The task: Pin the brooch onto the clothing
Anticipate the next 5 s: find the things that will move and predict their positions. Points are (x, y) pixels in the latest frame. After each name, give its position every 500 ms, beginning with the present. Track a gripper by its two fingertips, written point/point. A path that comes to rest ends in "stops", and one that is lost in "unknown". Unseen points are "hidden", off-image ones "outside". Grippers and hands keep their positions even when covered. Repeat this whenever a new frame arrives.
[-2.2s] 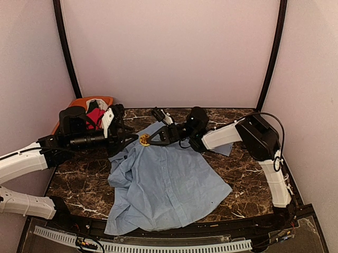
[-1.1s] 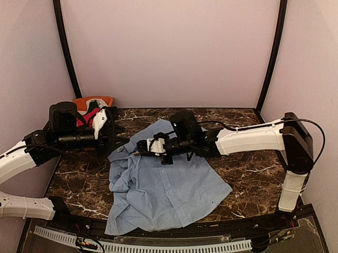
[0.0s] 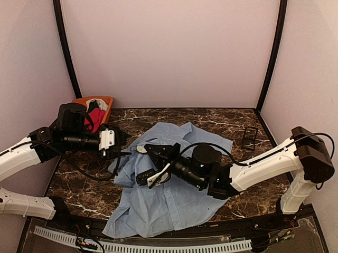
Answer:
round yellow brooch: (142, 149) (145, 144) (147, 144) (147, 147) (147, 148) (147, 149) (148, 149) (149, 153) (151, 157) stops
robot's left gripper: (131, 137)/(131, 153) (141, 139)/(140, 152) (142, 136)/(142, 147) (144, 143)/(143, 150) (145, 143)/(145, 148) (146, 145)/(146, 148) (146, 147)/(146, 149) (146, 151)/(146, 152) (147, 155)/(147, 156) stops
robot's right gripper: (146, 147)/(146, 147) (150, 141)/(150, 141) (150, 144)/(150, 144) (150, 146)/(150, 145) (152, 146)/(152, 146) (152, 147)/(152, 146) (152, 147)/(152, 147) (155, 157)/(156, 135) (160, 158)/(158, 135) (158, 167)/(154, 146) (153, 165)/(150, 148)

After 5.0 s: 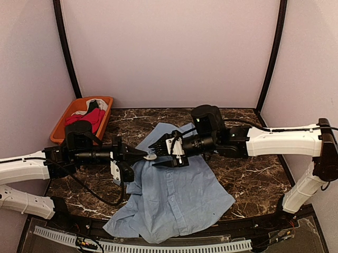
robot's right gripper: (153, 165)/(150, 148) (151, 162)/(148, 149) (148, 161)/(147, 155) (149, 160)/(148, 153) (148, 157)/(147, 154) (146, 163)/(145, 153) (152, 161)/(151, 146) (149, 160)/(149, 150) (147, 159)/(147, 152) (147, 157)/(147, 155) (149, 161)/(150, 151)

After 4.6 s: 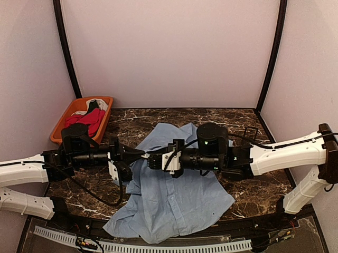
round yellow brooch: (147, 156) (147, 160) (146, 166) (146, 166) (145, 166) (145, 167) (145, 168) (146, 169) (146, 169) (145, 173) (145, 174)
robot's left gripper: (144, 153)/(144, 154) (144, 158)/(144, 159) (144, 163)/(144, 164) (144, 164)/(143, 165) (142, 163)/(142, 164) (142, 165)/(142, 166) (142, 166)/(142, 167) (142, 166)/(142, 167) (143, 166)/(143, 167) (142, 170)/(142, 171) (142, 170)/(142, 171)
robot's right gripper: (148, 158)/(148, 153) (149, 164)/(148, 154) (147, 170)/(146, 160) (147, 170)/(146, 163) (154, 164)/(154, 144) (159, 176)/(155, 155) (151, 171)/(149, 155) (151, 172)/(148, 157) (152, 176)/(148, 159) (150, 178)/(146, 161) (152, 183)/(146, 166)

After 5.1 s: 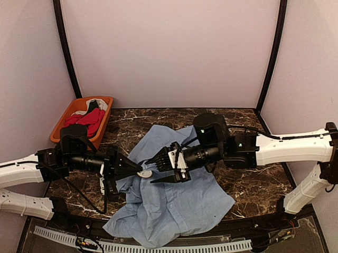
robot's right gripper: (151, 182)/(146, 165) (147, 178)/(145, 169) (146, 179)/(144, 171) (145, 178)/(143, 169) (146, 175)/(145, 168) (147, 175)/(145, 167) (147, 174)/(146, 165) (146, 176)/(145, 166) (145, 176)/(143, 168) stops

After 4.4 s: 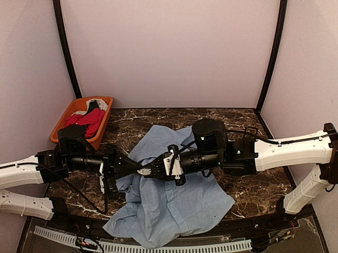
round yellow brooch: (144, 171) (145, 169) (145, 166) (146, 163) (145, 163) (145, 163) (146, 164) stops
robot's left gripper: (142, 168)/(142, 169) (141, 166)/(141, 166) (141, 161)/(141, 162) (142, 160)/(142, 161) (143, 160)/(143, 161) (143, 161)/(143, 162) (143, 161)/(143, 162) stops
robot's right gripper: (145, 177)/(143, 169) (143, 177)/(140, 163) (146, 171)/(146, 158) (144, 171)/(145, 160) (144, 165)/(145, 160) (144, 166)/(145, 158) (143, 170)/(144, 160) (143, 165)/(143, 162) stops

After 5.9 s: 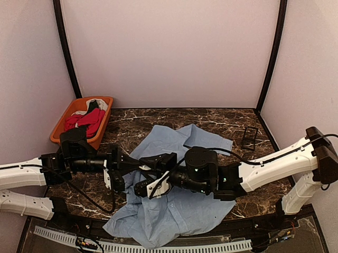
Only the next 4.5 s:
robot's right gripper: (141, 172)/(140, 161) (149, 179)/(148, 153) (150, 180)/(149, 159) (148, 178)/(148, 160) (147, 173)/(146, 163) (147, 169)/(147, 164) (147, 167)/(147, 166) (145, 172)/(144, 168) (145, 179)/(143, 167) (149, 181)/(147, 160)

